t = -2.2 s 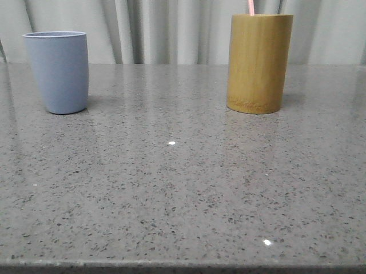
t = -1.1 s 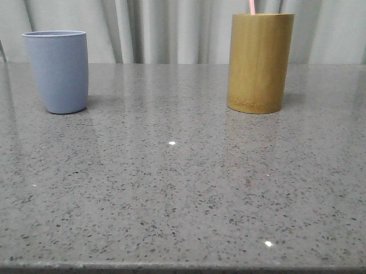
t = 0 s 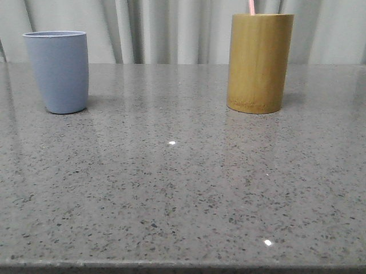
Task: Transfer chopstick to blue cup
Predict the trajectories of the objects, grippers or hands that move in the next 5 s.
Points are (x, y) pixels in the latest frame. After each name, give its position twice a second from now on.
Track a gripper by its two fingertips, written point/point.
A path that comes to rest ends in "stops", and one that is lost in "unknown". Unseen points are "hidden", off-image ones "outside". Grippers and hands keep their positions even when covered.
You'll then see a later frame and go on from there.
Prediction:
blue cup: (59, 72) (59, 72) (59, 72) (59, 72) (59, 72) (61, 69) (110, 37) (138, 57) (155, 70) stops
left gripper: outside outside outside outside (22, 53)/(55, 47) (27, 54)/(42, 50) (78, 24)/(88, 19) (110, 44)/(121, 39) (129, 55)/(141, 50) outside outside

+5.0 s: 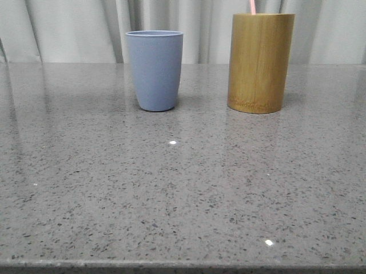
pink chopstick: (254, 33) (254, 33) (254, 33) (254, 33) (254, 33) hidden hidden hidden (152, 16) (150, 34) (149, 39)

